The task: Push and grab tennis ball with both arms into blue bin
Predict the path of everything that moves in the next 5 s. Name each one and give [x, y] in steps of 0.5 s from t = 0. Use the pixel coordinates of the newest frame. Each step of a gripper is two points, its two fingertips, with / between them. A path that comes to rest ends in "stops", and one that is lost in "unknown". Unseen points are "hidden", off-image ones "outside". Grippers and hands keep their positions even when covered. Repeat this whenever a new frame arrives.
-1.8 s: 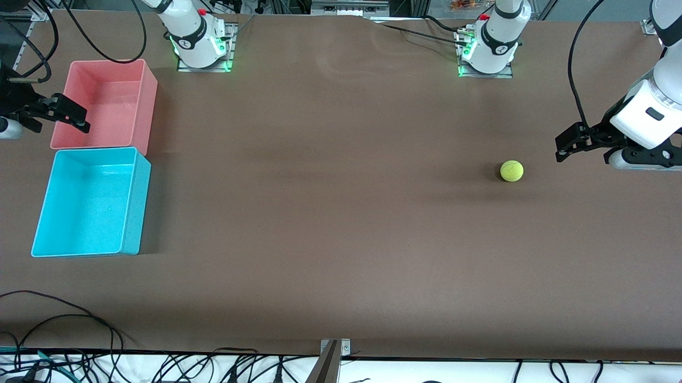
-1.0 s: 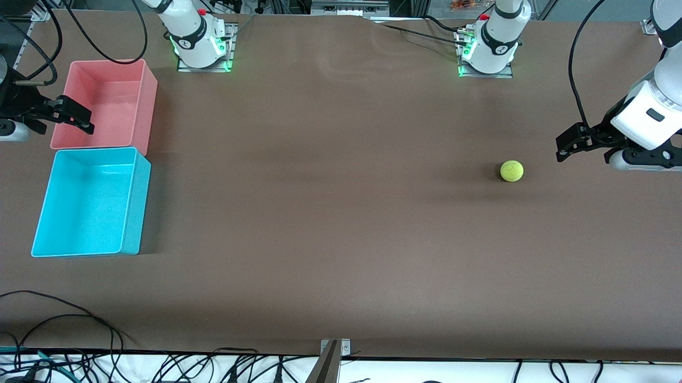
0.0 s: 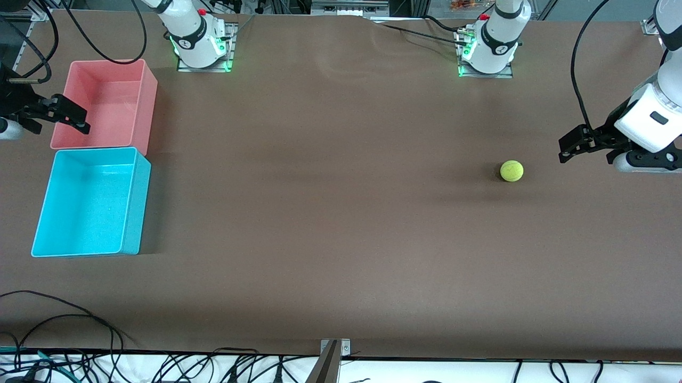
robot's left gripper: [562, 158]/[606, 159] [564, 156]/[607, 157] [563, 156]/[607, 157] [563, 156]/[606, 157] [563, 156]/[606, 156] [562, 156]/[605, 156] [563, 155]/[604, 155] [569, 152]/[589, 152] [591, 148]/[591, 149] [606, 165]/[606, 165] [595, 162]/[595, 163]

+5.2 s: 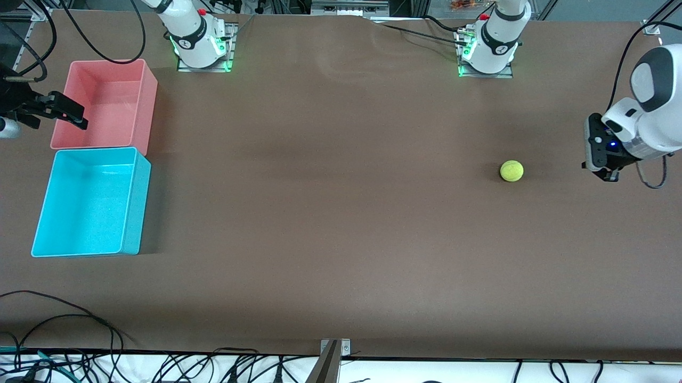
yellow tennis ball: [511, 170] [511, 170] [511, 170] [511, 170] [506, 170] [478, 170] [451, 170] [367, 170] [274, 170] [212, 172] [179, 174]
robot's left gripper: [586, 166]/[586, 167] [575, 175]/[575, 176] [569, 177]/[569, 177] [552, 185]/[552, 185] [546, 181]/[546, 181] [545, 173]/[545, 174] [480, 171]/[480, 172] [458, 167]/[458, 167] [496, 176]/[496, 176] [536, 175]/[538, 177] [558, 179]/[575, 194]
robot's right gripper: [40, 125]/[84, 126] [36, 124]/[80, 126] [36, 124]/[80, 126] [37, 124]/[80, 126] [37, 124]/[80, 126] [37, 124]/[81, 126] [38, 125]/[81, 126] [40, 126]/[83, 127] [49, 130]/[91, 131] [77, 139]/[118, 137] [97, 141]/[135, 139]

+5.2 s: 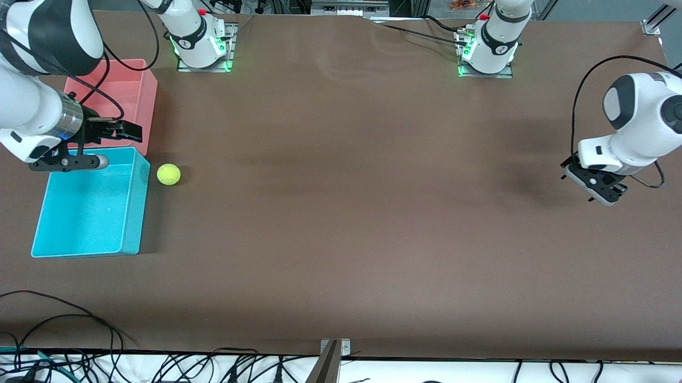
yellow tennis ball: [168, 174] [182, 175] [185, 176] [185, 176] [185, 176] [185, 176] [179, 182] [137, 180] [111, 174] [116, 172] [124, 172]
robot's left gripper: [565, 178]/[590, 197] [579, 183]/[611, 202] [562, 185]/[593, 198] [552, 173]/[587, 180] [541, 156]/[580, 161] [578, 154]/[618, 156] [583, 149]/[627, 150] [573, 148]/[617, 148] [564, 145]/[608, 148] stops
robot's right gripper: [101, 140]/[138, 138] [126, 152]/[159, 151] [151, 167]/[180, 166] [163, 177]/[191, 176] [169, 180]/[196, 178] [178, 181]/[197, 179] [173, 187]/[192, 186] [129, 183]/[150, 181] [98, 177]/[117, 172] [111, 174]/[129, 168] [106, 177]/[127, 169]

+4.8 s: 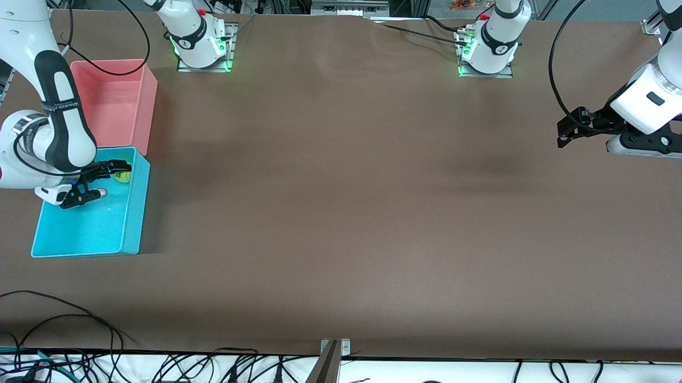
robot's right gripper: [109, 174]/[129, 168] [91, 181]/[113, 173] [63, 187]/[93, 181] [26, 181]/[65, 182] [10, 158]/[53, 163] [43, 140]/[83, 144] [61, 141]/[101, 145] [56, 145]/[97, 150] [53, 144]/[94, 149] [47, 143]/[87, 148] [46, 143]/[86, 148]

